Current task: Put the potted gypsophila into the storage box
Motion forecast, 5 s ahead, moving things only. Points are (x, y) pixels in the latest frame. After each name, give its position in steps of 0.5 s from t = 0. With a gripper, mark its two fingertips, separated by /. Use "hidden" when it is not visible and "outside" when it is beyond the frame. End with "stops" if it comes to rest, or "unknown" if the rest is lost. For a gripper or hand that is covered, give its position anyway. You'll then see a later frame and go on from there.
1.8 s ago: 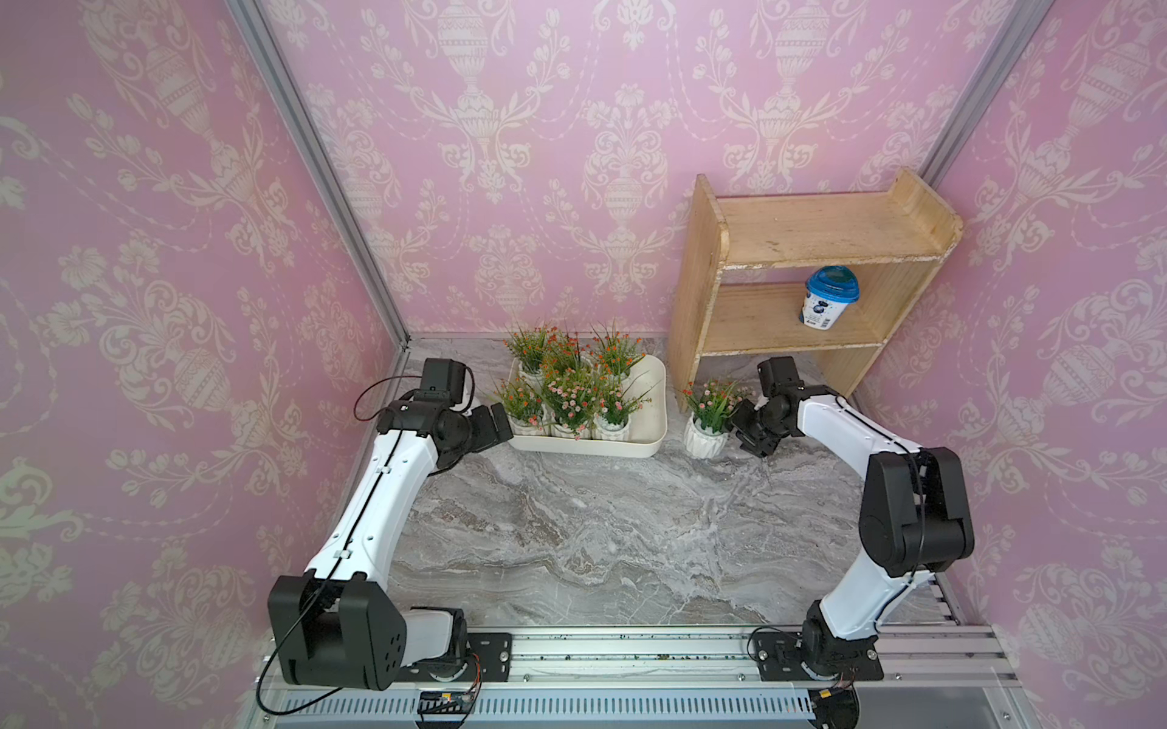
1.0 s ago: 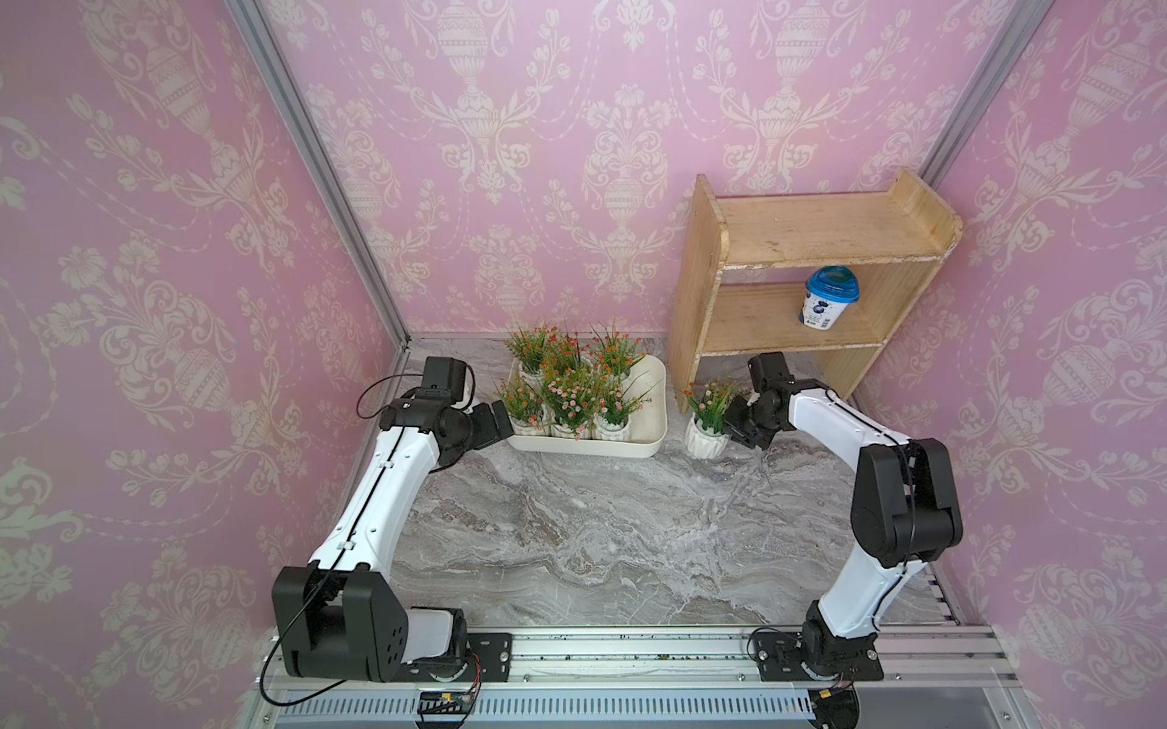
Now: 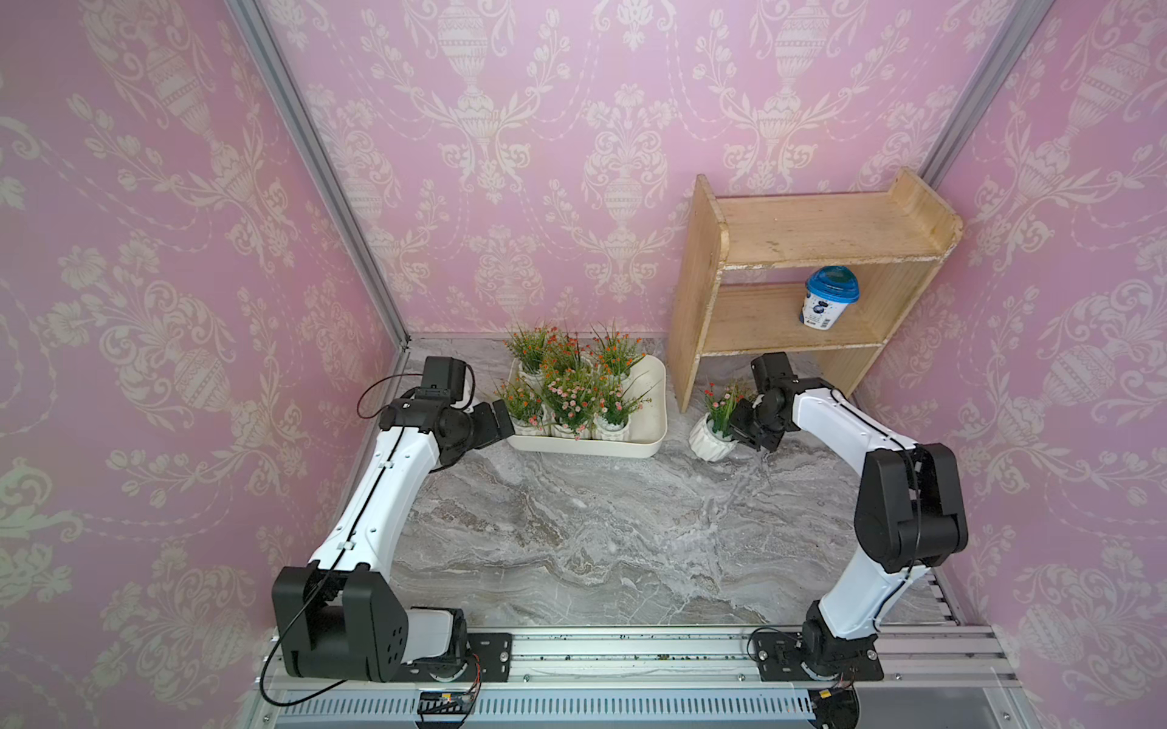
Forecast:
potted gypsophila in white pot: (717, 425) (720, 425) (700, 416) (673, 398) (650, 380) (646, 370) (641, 361) (634, 355) (634, 366) (642, 378) (645, 379)
robot's right gripper: (734, 437)/(737, 439) (739, 437)/(742, 439) (722, 422)/(725, 424) (678, 394)/(682, 395) (667, 380)/(670, 381) (665, 375)/(668, 376) (656, 358)/(659, 358) (653, 355)/(657, 354) (653, 360)/(657, 359) (660, 380)/(663, 379) (661, 379)/(664, 379)

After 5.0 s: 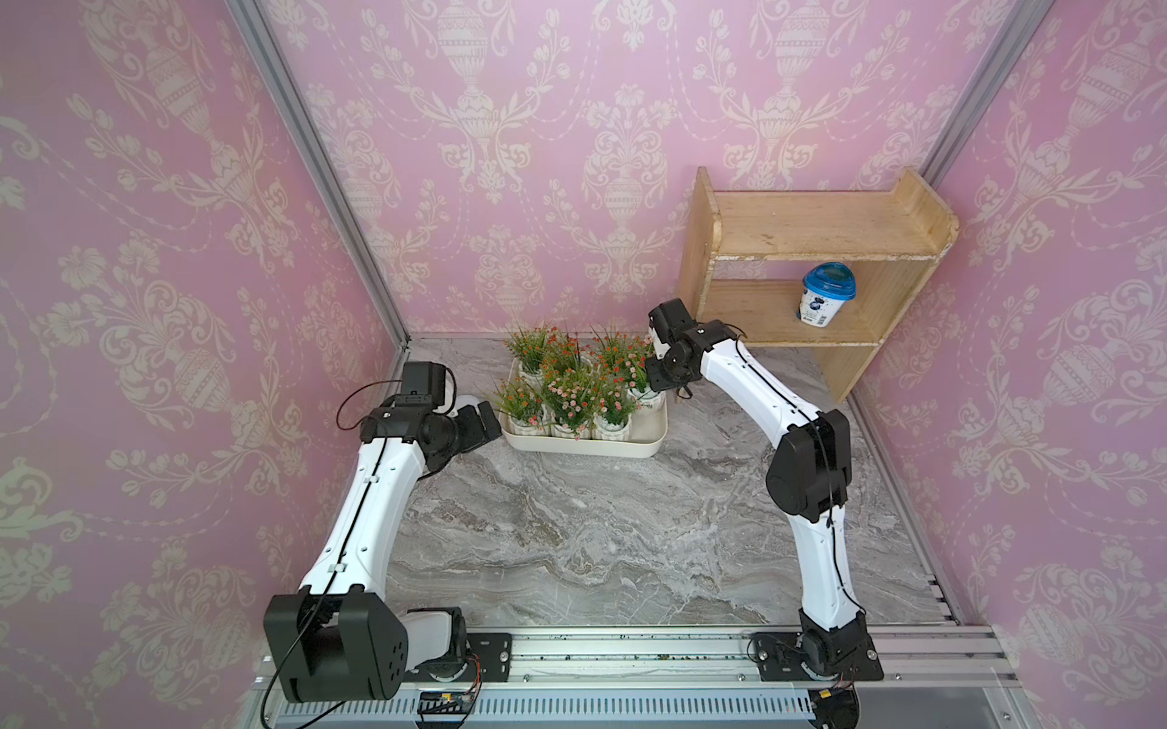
robot's left gripper: (456, 450)/(499, 427) (456, 450)/(499, 427) (456, 449)/(499, 427) (455, 445)/(499, 422) (453, 431)/(496, 408) (454, 420)/(496, 398) (434, 422)/(482, 413) (441, 437)/(487, 430) (446, 441)/(490, 435) stops
robot's right gripper: (661, 379)/(664, 379) (658, 388)/(661, 388) (657, 386)/(667, 384) (665, 370)/(679, 368) (686, 387)/(733, 384) (739, 408)/(790, 416) (772, 422)/(827, 435) (784, 421)/(841, 437) (793, 426)/(850, 444) (784, 429)/(839, 442) (764, 444)/(815, 447)

